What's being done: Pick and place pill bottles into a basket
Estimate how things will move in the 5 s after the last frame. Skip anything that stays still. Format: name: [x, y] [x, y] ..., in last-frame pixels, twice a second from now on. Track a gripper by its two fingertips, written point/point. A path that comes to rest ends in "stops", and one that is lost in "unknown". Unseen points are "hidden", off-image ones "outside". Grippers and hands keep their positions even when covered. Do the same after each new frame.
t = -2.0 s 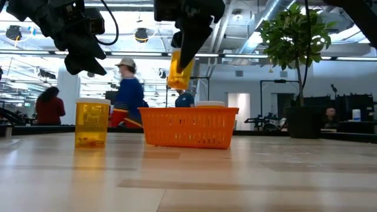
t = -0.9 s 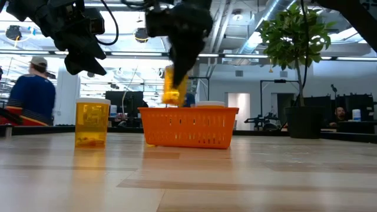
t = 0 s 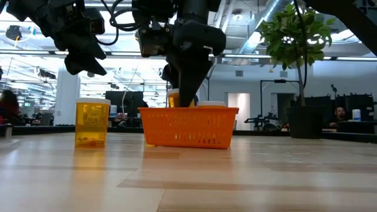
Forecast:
amber pill bottle with white cap: [181, 110] [177, 123] stops
robot's left gripper: [106, 74]/[105, 60] [106, 74]/[105, 60] [106, 74]/[105, 60] [106, 74]/[105, 60] [116, 69]/[119, 56] [139, 44]/[136, 26] [142, 56]/[136, 47] [138, 81]/[133, 74] [119, 73]/[106, 60] [111, 67]/[90, 54] [112, 63]/[88, 52]
robot's right gripper: [184, 109]/[179, 112] [183, 108]/[176, 112] [182, 92]/[176, 98] [188, 46]/[189, 58] outside/[199, 5] outside [230, 0]/[232, 17] [239, 10]/[242, 23] [239, 9]/[242, 22] [239, 8]/[243, 22] [247, 15]/[249, 29]

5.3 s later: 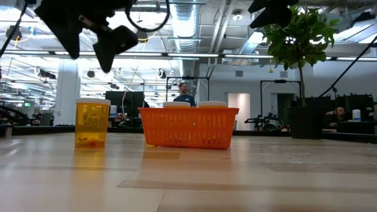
amber pill bottle with white cap: [92, 122] [92, 122] [92, 122] [92, 122] [92, 122] [92, 122] [92, 122] [92, 122] [92, 122] [94, 120] [105, 106]
robot's left gripper: [106, 72]/[76, 60] [113, 83]/[73, 72] [117, 87]/[76, 81] [112, 96]/[69, 91] [113, 103]/[70, 101] [113, 110]/[69, 108] [114, 115]/[69, 113] [108, 119]/[67, 118] [106, 120]/[72, 119] [108, 120]/[78, 118] [106, 119]/[79, 117]
robot's right gripper: [249, 12]/[250, 27] [252, 14]/[253, 29] [254, 17]/[256, 31] stops

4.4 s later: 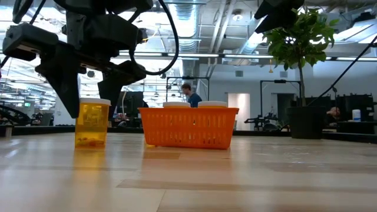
amber pill bottle with white cap: [92, 122] [103, 108] [114, 94] [126, 84] [143, 86] [159, 89] [168, 89] [169, 91] [169, 95] [170, 97] [172, 100]
robot's left gripper: [108, 120]/[77, 119] [105, 119]/[79, 118] [112, 102]/[89, 101] [137, 76]/[120, 75] [161, 68]/[149, 66] [169, 81]/[158, 79] [174, 87]/[162, 85] [176, 86]/[164, 84] [175, 90]/[162, 88] [177, 89]/[164, 87] [179, 95]/[165, 93]
robot's right gripper: [255, 18]/[256, 32] [255, 18]/[256, 32] [255, 18]/[256, 32] [254, 18]/[255, 31] [257, 13]/[259, 27] [268, 10]/[270, 23] stops

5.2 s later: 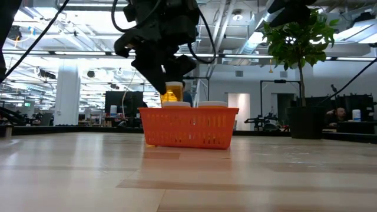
robot's left gripper: [179, 97]/[164, 94] [182, 96]/[167, 92] [184, 95]/[169, 92] [182, 96]/[168, 92] [181, 97]/[165, 92] [183, 72]/[169, 65] [166, 54]/[158, 42] [156, 82]/[148, 75] [152, 87]/[148, 84] [158, 93]/[156, 92] [153, 95]/[150, 94]
robot's right gripper: [268, 13]/[270, 26] [270, 13]/[271, 26] [271, 12]/[271, 26] [271, 12]/[271, 26] [271, 12]/[271, 26] [271, 12]/[271, 26] [267, 11]/[268, 25] [262, 14]/[265, 26] [254, 31]/[258, 38] [243, 37]/[247, 41] [244, 38]/[249, 42]

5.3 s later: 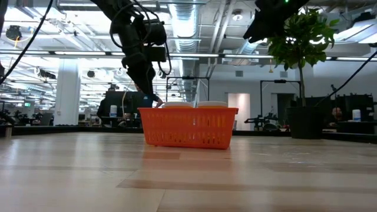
robot's left gripper: [152, 98]/[149, 96] [156, 105]/[151, 103] [156, 105]/[150, 104] [157, 105]/[150, 103] [155, 107]/[149, 106] [156, 111]/[150, 111] [157, 112]/[151, 112] [156, 112]/[150, 112] [156, 112]/[150, 112] [157, 117]/[150, 117] [157, 118]/[151, 118]

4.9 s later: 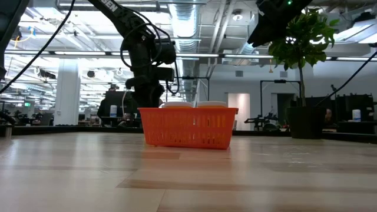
amber pill bottle with white cap: hidden hidden hidden hidden hidden [170, 99] [188, 75] [202, 65] [205, 71] [202, 82] [201, 89]
robot's left gripper: [157, 117]/[151, 117] [157, 120]/[151, 120] [156, 121]/[150, 120] [154, 121]/[150, 120] [158, 114]/[155, 114] [171, 96]/[168, 96] [191, 66]/[191, 64] [200, 55]/[199, 52] [211, 69]/[208, 65] [204, 80]/[199, 77] [205, 89]/[199, 85]

